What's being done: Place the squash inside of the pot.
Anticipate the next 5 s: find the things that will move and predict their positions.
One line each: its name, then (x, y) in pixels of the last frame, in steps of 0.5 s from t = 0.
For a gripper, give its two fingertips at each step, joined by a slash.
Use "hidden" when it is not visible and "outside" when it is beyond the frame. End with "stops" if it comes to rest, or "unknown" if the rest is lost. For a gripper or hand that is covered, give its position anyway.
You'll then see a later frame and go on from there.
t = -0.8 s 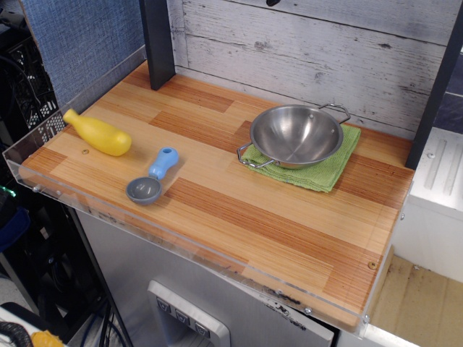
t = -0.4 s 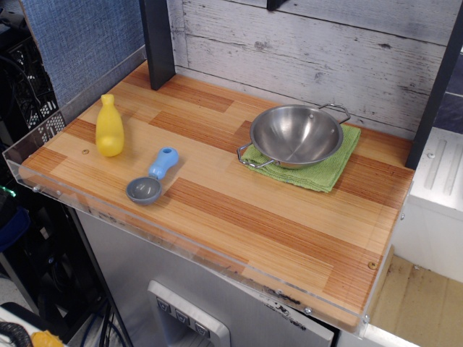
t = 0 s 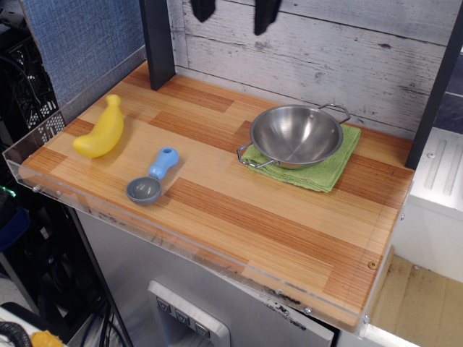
yellow toy squash: (103, 130) (108, 133) (104, 131) (104, 130) (104, 129) (143, 111) (208, 80) (264, 67) (282, 117) (290, 137) (292, 137)
black robot gripper: (202, 21)/(258, 34) (108, 41)/(159, 55) (65, 77)/(100, 93) (74, 101)/(104, 117) (83, 126)/(108, 141) (124, 120)/(151, 134) (186, 94)/(221, 106) (239, 84)/(279, 95) (257, 133)/(294, 146) (266, 154)/(302, 167) (261, 137)/(310, 153)

